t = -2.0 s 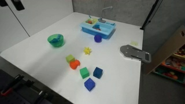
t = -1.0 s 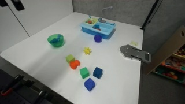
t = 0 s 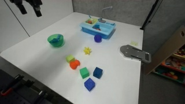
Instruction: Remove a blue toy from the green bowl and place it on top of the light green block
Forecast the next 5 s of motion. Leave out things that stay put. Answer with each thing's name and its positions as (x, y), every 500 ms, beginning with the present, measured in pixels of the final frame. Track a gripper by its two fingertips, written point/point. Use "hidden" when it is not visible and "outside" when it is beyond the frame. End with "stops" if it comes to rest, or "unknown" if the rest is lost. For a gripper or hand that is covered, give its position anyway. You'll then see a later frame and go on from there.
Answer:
gripper: (39, 17)/(26, 15) (48, 16)/(36, 15) (52, 22)/(42, 20) (53, 23)/(42, 21) (50, 26)/(39, 24) (53, 27)/(43, 26) (57, 33)/(48, 32) (57, 39)/(49, 37) (58, 40)/(49, 38) (58, 41)/(49, 39) (58, 42)/(50, 40)

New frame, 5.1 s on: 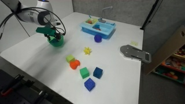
dark teal-blue toy: (54, 41) (54, 35) (55, 29) (60, 31) (68, 37) (69, 44) (65, 51) (65, 54) (68, 52) (70, 53) (70, 53)
gripper: (58, 42)/(50, 41) (57, 41)/(52, 40) (55, 32)/(52, 31) (60, 25)/(58, 25) (70, 34)/(67, 33) (72, 48)/(70, 47) (66, 54)/(63, 53) (64, 56)/(61, 55) (68, 53)/(65, 52) (71, 53)/(68, 52) (71, 51)/(64, 48)

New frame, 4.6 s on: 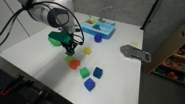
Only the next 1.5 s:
gripper: (70, 54)/(68, 53) (71, 49)/(63, 46) (68, 40)/(57, 37) (58, 31)/(47, 27)

